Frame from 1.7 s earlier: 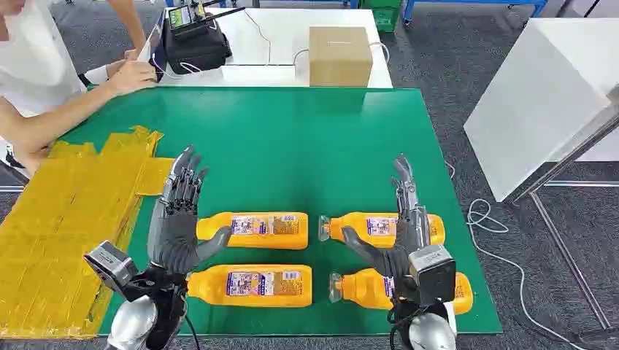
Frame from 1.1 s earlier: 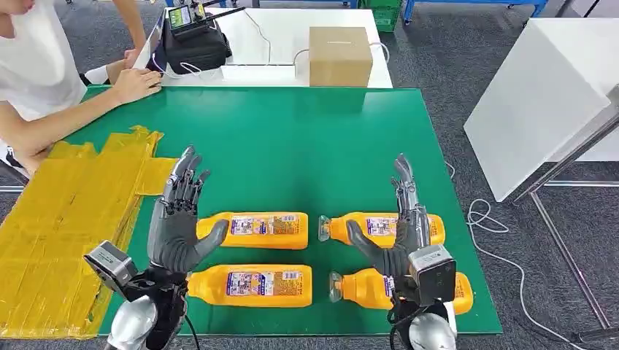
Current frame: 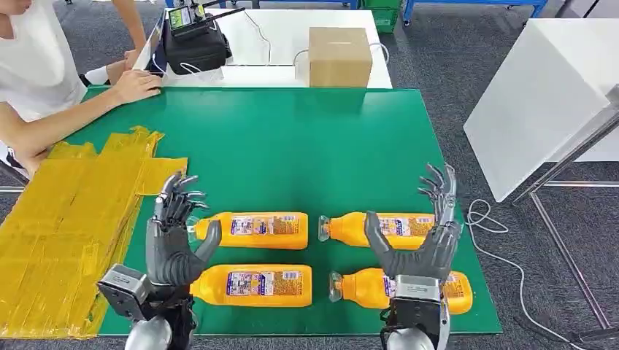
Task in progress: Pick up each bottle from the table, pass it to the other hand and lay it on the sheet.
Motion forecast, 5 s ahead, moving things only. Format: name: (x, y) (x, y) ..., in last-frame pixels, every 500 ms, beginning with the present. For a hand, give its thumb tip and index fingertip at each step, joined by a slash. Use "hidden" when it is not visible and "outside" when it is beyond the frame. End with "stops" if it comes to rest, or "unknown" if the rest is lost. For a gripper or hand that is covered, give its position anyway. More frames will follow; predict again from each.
orange juice bottle: (250, 230) (250, 230) (250, 230) (250, 230) (250, 230) (250, 230) (250, 230) (251, 228) (254, 216) (304, 152) (316, 131)
left robot hand: (216, 222)/(206, 204) (227, 222)/(211, 192) (239, 222)/(216, 179) (248, 217)/(223, 171) (254, 209)/(231, 165) (262, 208)/(242, 162) (269, 215)/(252, 163) (272, 218)/(255, 163) (272, 212)/(255, 165) (267, 220)/(248, 168) (267, 221)/(253, 170)
right robot hand: (370, 213)/(419, 190) (335, 220)/(364, 180) (299, 227)/(308, 169) (274, 235)/(277, 177) (258, 243)/(262, 198) (255, 246)/(260, 211) (269, 245)/(272, 209) (276, 245)/(278, 207) (279, 242)/(283, 201) (310, 197)/(336, 159) (312, 188)/(350, 148)

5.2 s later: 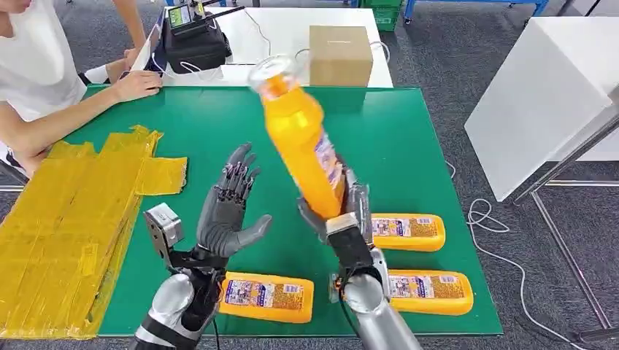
orange juice bottle: (302, 144) (257, 174) (233, 188) (224, 192) (212, 193) (171, 173) (148, 187) (124, 201) (118, 206) (122, 205) (123, 221)
left robot hand: (269, 218)/(259, 170) (270, 212)/(261, 163) (263, 209)/(259, 164) (257, 211)/(258, 176) (248, 217)/(241, 174) (178, 203)/(179, 138) (160, 210)/(163, 159) (143, 217)/(147, 180) (135, 220)/(141, 186) (135, 218)/(140, 182) (137, 249)/(143, 198)
right robot hand: (301, 201)/(338, 158) (272, 226)/(295, 176) (255, 236)/(271, 183) (250, 239)/(265, 184) (267, 243)/(293, 181) (327, 228)/(387, 165) (353, 218)/(416, 158) (379, 207)/(445, 151) (389, 202)/(455, 149) (389, 199)/(453, 149) (386, 196)/(448, 150)
human hand (person's right) on the left: (146, 72)/(162, 76) (146, 72)/(162, 76) (146, 72)/(162, 76) (146, 72)/(162, 76) (144, 69)/(161, 74) (136, 61)/(154, 66) (141, 64)/(158, 70) (145, 68)/(162, 73) stops

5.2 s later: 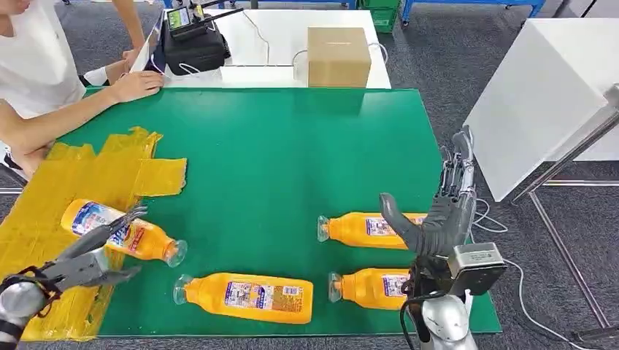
orange juice bottle: (122, 231) (128, 227) (144, 134) (155, 72) (155, 75) stops
orange juice bottle: (248, 297) (248, 297) (248, 297) (248, 297) (245, 291) (243, 285) (252, 272) (264, 258) (281, 242) (306, 220) (309, 218)
orange juice bottle: (384, 231) (384, 231) (384, 231) (384, 231) (384, 231) (384, 231) (384, 231) (384, 231) (386, 230) (394, 225) (396, 224)
left robot hand: (138, 270)/(146, 210) (121, 280)/(155, 199) (185, 261)/(194, 175) (206, 244)/(202, 164) (208, 237)/(204, 157) (210, 230)/(207, 149) (212, 229)/(206, 149) (212, 229)/(204, 152) (211, 232)/(207, 153) (218, 226)/(216, 144) (224, 225)/(222, 143)
right robot hand: (384, 195)/(445, 150) (288, 255)/(304, 163) (249, 310)/(227, 228) (248, 309)/(228, 249) (245, 309)/(225, 251) (242, 308)/(222, 252) (251, 300)/(229, 248) (262, 290)/(241, 241) (278, 269)/(266, 222) (294, 237)/(297, 197) (298, 232)/(303, 196)
human hand (person's right) on the left: (147, 72)/(163, 76) (128, 94)/(147, 107) (104, 127)/(131, 155) (148, 98)/(179, 105) (141, 84)/(164, 92) (134, 70)/(150, 78) stops

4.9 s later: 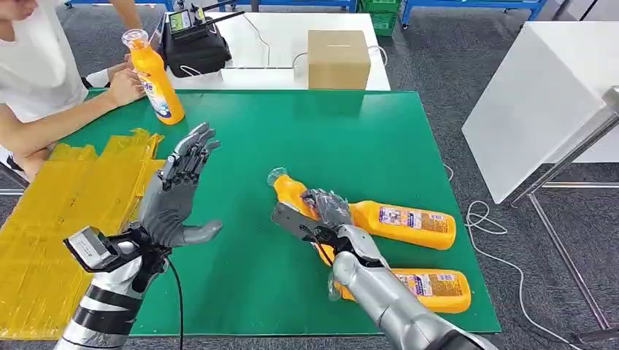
orange juice bottle: (309, 219) (309, 218) (306, 223) (305, 223) (307, 220) (310, 217) (314, 214) (316, 212) (309, 214) (327, 199) (368, 172)
orange juice bottle: (397, 223) (396, 224) (399, 224) (399, 224) (401, 224) (406, 223) (410, 223) (414, 223) stops
left robot hand: (221, 224)/(220, 143) (234, 228)/(230, 145) (244, 233)/(240, 148) (238, 242)/(232, 158) (241, 242)/(238, 156) (251, 236)/(253, 146) (261, 230)/(269, 137) (276, 227)/(289, 130) (284, 225)/(298, 126) (282, 229)/(287, 138) (275, 236)/(266, 160)
right robot hand: (298, 232)/(303, 195) (297, 230)/(302, 197) (285, 239)/(303, 198) (282, 226)/(301, 192) (283, 220)/(302, 191) (286, 219)/(306, 195) (291, 220)/(310, 198) (302, 226)/(317, 199) (305, 231)/(311, 200) (317, 217)/(331, 191) (336, 190)/(372, 175)

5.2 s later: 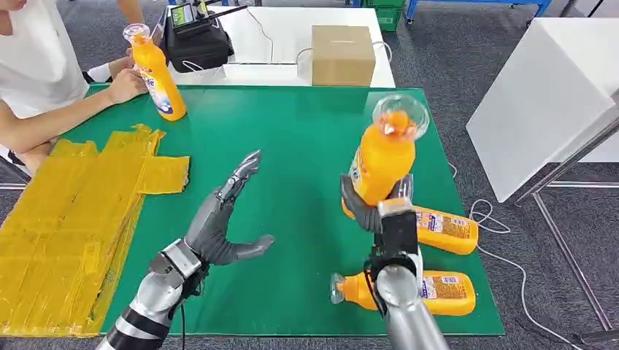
orange juice bottle: (384, 161) (342, 197) (299, 213) (272, 207) (245, 202) (218, 196) (185, 176) (161, 166) (124, 145) (112, 148) (127, 176)
left robot hand: (273, 239)/(258, 168) (271, 238)/(261, 171) (270, 239)/(266, 170) (263, 236)/(261, 167) (256, 232)/(256, 164) (249, 229)/(251, 161) (213, 201)/(220, 151) (188, 185)/(188, 143) (155, 161)/(140, 122) (148, 168)/(136, 121) (150, 192)/(156, 154)
right robot hand: (344, 179)/(389, 168) (320, 219)/(353, 190) (296, 242)/(312, 186) (279, 239)/(286, 178) (261, 237)/(260, 170) (244, 235)/(233, 161) (215, 219)/(205, 147) (203, 222)/(201, 151) (237, 216)/(270, 148) (343, 200)/(423, 148) (406, 200)/(502, 163)

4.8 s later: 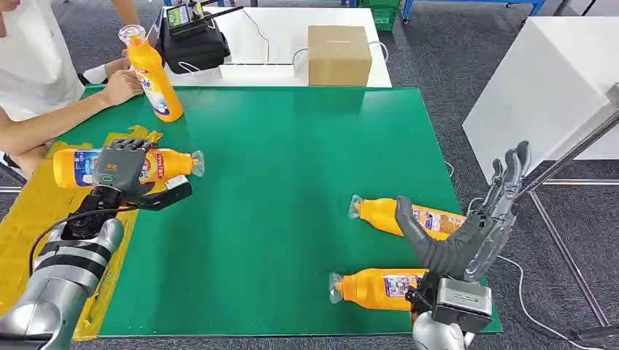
orange juice bottle: (127, 167) (129, 189) (117, 201) (118, 200) (120, 195) (132, 160) (146, 97) stops
left robot hand: (151, 185)/(155, 144) (150, 202)/(158, 169) (135, 215)/(141, 179) (139, 221)/(140, 180) (163, 228)/(153, 179) (171, 214)/(125, 170) (159, 218)/(122, 154) (158, 220)/(123, 151) (164, 223)/(135, 151) (174, 219)/(146, 148) (181, 209)/(156, 137)
right robot hand: (401, 199)/(497, 161) (413, 202)/(510, 165) (402, 203)/(492, 162) (398, 202)/(484, 157) (404, 204)/(482, 162) (397, 203)/(430, 139) (401, 210)/(418, 147) (398, 229)/(411, 179) (410, 244)/(426, 193) (418, 246)/(437, 196) (415, 243)/(426, 195)
human hand (person's right) on the left: (129, 71)/(142, 76) (129, 70)/(141, 75) (130, 69)/(143, 75) (125, 75)/(137, 83) (110, 112)/(118, 129) (125, 146)/(119, 172) (133, 105)/(163, 118) (132, 100)/(157, 112) (119, 83)/(125, 90) (111, 68)/(118, 77) (119, 66)/(129, 75)

